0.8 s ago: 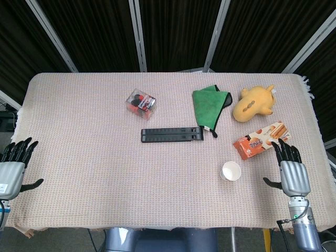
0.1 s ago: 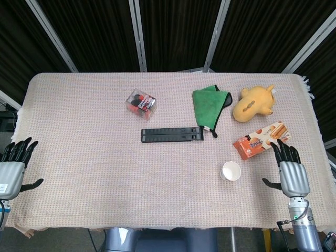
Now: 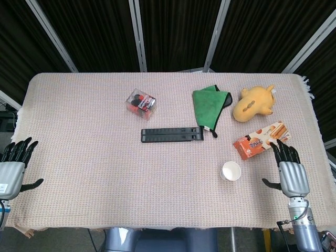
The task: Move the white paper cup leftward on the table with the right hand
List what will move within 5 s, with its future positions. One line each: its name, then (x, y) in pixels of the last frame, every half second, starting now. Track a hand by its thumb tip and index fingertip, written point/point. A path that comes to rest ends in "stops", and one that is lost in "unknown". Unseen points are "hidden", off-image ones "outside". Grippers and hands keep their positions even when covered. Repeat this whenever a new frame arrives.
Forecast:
white paper cup: (230, 171) (230, 171) (230, 171) (230, 171) (230, 171) (231, 174) (215, 172) (209, 170) (217, 168) (221, 167) (221, 168)
right robot hand: (262, 179)/(270, 142) (249, 187)/(251, 149) (239, 192)/(236, 155) (235, 189)/(232, 158) (233, 188)/(229, 159) (230, 183)/(229, 165) (215, 180)/(214, 163) (208, 178)/(208, 162) (219, 177)/(220, 151) (221, 177)/(221, 151) (218, 177)/(217, 157)

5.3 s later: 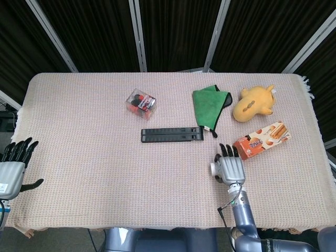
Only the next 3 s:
white paper cup: (221, 169) (209, 164) (197, 161) (199, 162) (204, 167) (208, 169) (208, 169)
right robot hand: (216, 176)/(215, 161) (204, 171)/(206, 157) (191, 167)/(196, 153) (193, 167)/(199, 154) (201, 171)/(208, 156) (210, 173)/(221, 150) (228, 171)/(241, 139)

